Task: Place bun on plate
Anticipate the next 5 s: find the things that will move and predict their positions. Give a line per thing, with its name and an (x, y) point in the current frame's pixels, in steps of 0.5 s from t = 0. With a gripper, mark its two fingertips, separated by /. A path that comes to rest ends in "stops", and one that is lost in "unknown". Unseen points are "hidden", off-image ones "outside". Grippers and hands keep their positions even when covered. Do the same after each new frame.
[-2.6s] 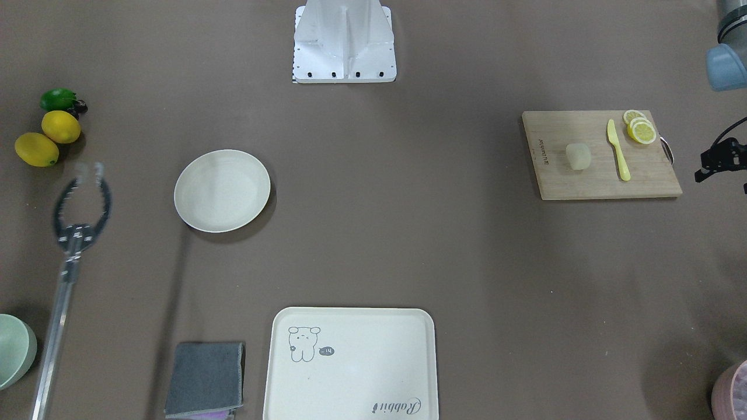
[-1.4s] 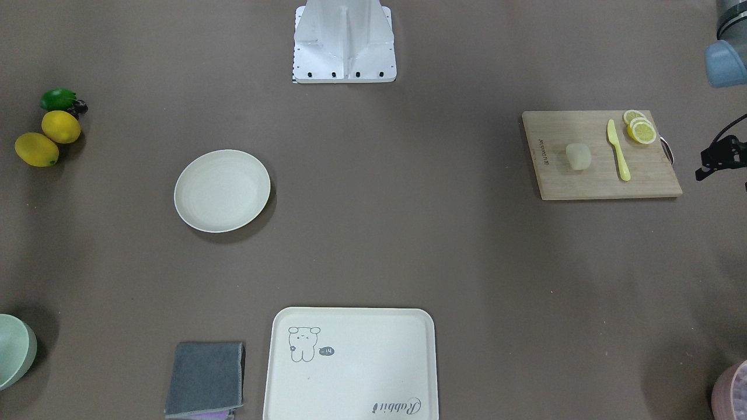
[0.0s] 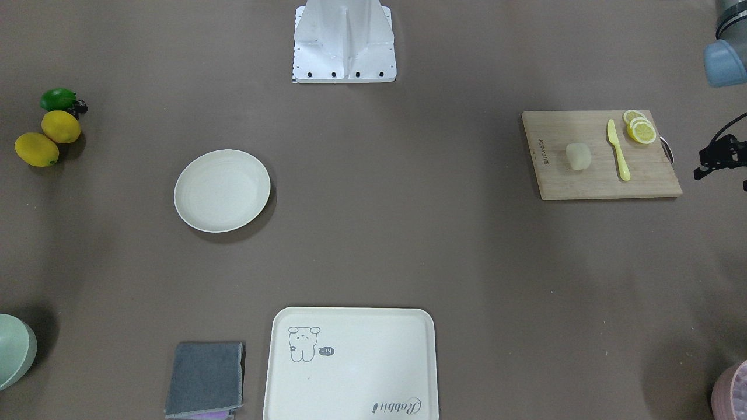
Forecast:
round white plate: (222, 190) (222, 190) (222, 190) (223, 190) (225, 190) (244, 195) (278, 196) (312, 196) (344, 197) stops
robot's left gripper: (743, 188)/(697, 177) (737, 189)/(692, 177) (736, 190)/(690, 178) (735, 189)/(690, 177) (735, 190)/(689, 178) (725, 187)/(680, 177) (640, 155)/(603, 157) (610, 147)/(576, 148) (598, 150)/(568, 151) (591, 153)/(572, 154) (584, 154)/(575, 154)
robot's right gripper: outside (88, 167)/(40, 178) (164, 174)/(123, 181) (187, 186)/(157, 191) (191, 196)/(173, 199) (203, 199)/(200, 199) (269, 197)/(267, 197) (295, 197)/(293, 198) (305, 198)/(302, 198) (315, 195)/(287, 199) (302, 196)/(264, 200)

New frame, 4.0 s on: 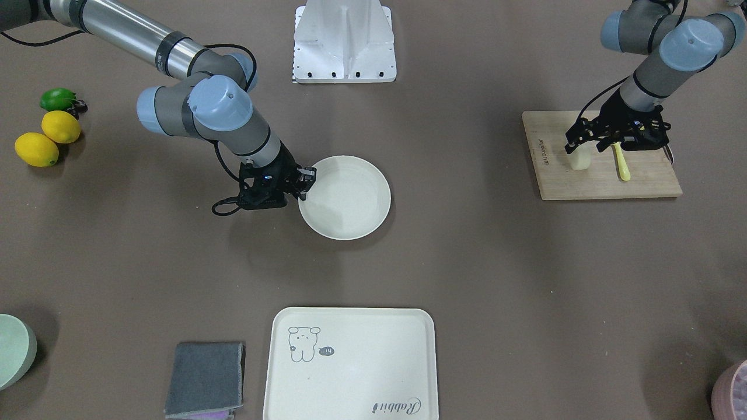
pale bun: (578, 155) (579, 155) (580, 155) (560, 160) (523, 170) (431, 180) (372, 189) (353, 193) (347, 196) stops
robot's left gripper: (598, 150)/(568, 151) (591, 153)/(572, 154) (584, 154)/(575, 154) (577, 153)/(568, 152) (532, 166)/(523, 166) (433, 175)/(423, 176) (371, 184)/(359, 186) (354, 187)/(337, 190) (356, 187)/(332, 191) (395, 188)/(355, 192) (539, 197)/(493, 193)
robot's right gripper: (304, 198)/(302, 198) (315, 196)/(288, 199) (304, 196)/(265, 200) (233, 199)/(194, 205) (160, 193)/(120, 200) (97, 188)/(56, 197) (79, 186)/(37, 196) (79, 186)/(37, 196) (79, 186)/(37, 196) (76, 187)/(34, 197) (46, 191)/(2, 201)

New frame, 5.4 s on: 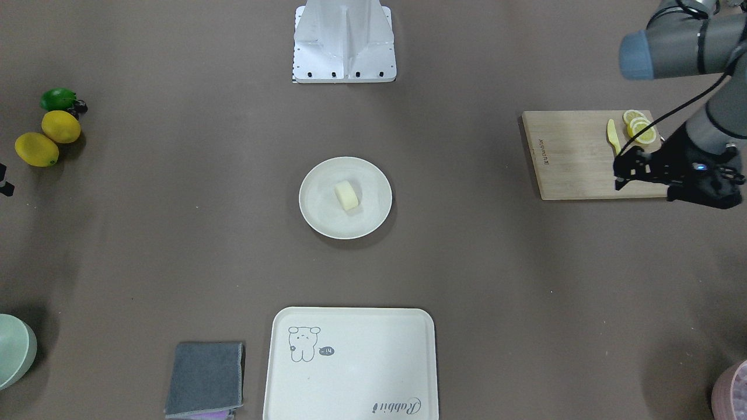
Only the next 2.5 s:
robot's left gripper: (661, 197)/(613, 187) outside/(703, 167) outside/(719, 159) outside/(705, 153) stops
robot's right gripper: (11, 192)/outside outside outside outside outside outside

